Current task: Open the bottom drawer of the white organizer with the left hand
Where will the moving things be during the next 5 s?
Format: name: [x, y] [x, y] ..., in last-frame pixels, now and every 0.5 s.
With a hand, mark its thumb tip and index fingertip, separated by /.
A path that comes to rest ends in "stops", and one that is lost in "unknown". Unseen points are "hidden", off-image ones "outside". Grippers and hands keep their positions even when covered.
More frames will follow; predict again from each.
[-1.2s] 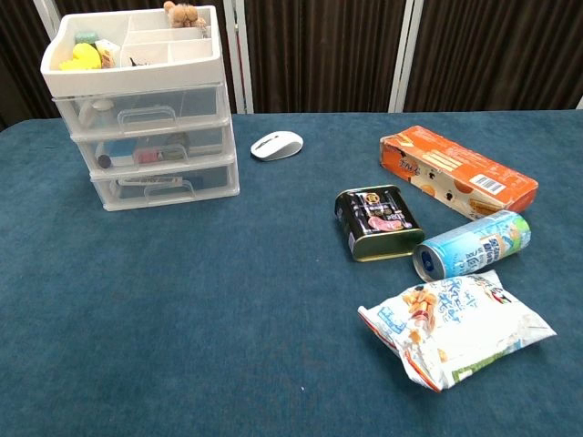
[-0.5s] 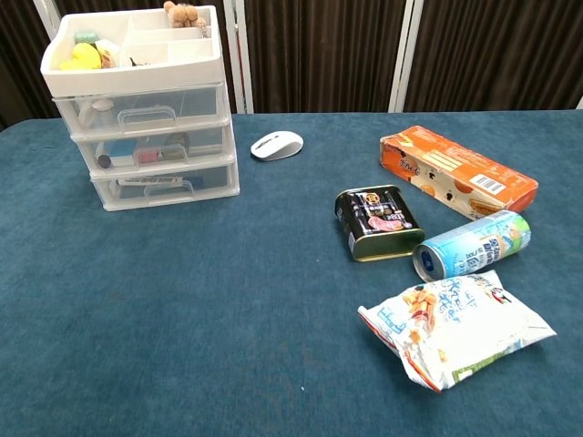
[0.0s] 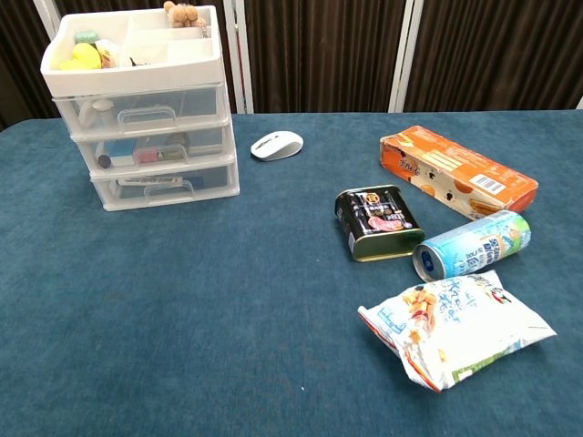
clear plastic bottom drawer: [166, 172] [166, 172] [166, 172] [166, 172] [166, 172] [166, 172] [166, 172] [166, 172] [167, 172] [170, 176] [173, 185]
black five-fingered robot hand: outside [97, 178]/[85, 209] [186, 194]/[186, 215] [186, 191]/[193, 210] [193, 194]/[200, 208] [196, 193]/[202, 205] [197, 192]/[202, 202] [184, 190]/[193, 202] [191, 192]/[197, 203] [200, 200]/[202, 209] [202, 214]/[200, 227]

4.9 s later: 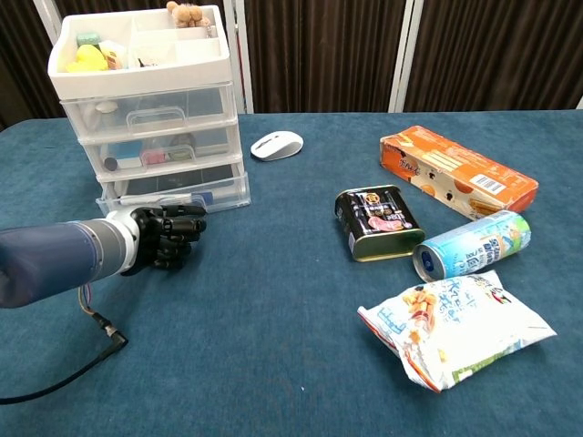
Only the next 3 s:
clear plastic bottom drawer: [173, 184] [174, 188] [174, 188] [174, 188] [176, 190] [181, 203] [188, 215]
black five-fingered robot hand: [205, 211]/[203, 223] [196, 220]/[186, 234] [189, 206]/[168, 218] [175, 188]/[159, 204] [163, 199]/[154, 219] [172, 218]/[156, 233] [180, 230]/[161, 250]

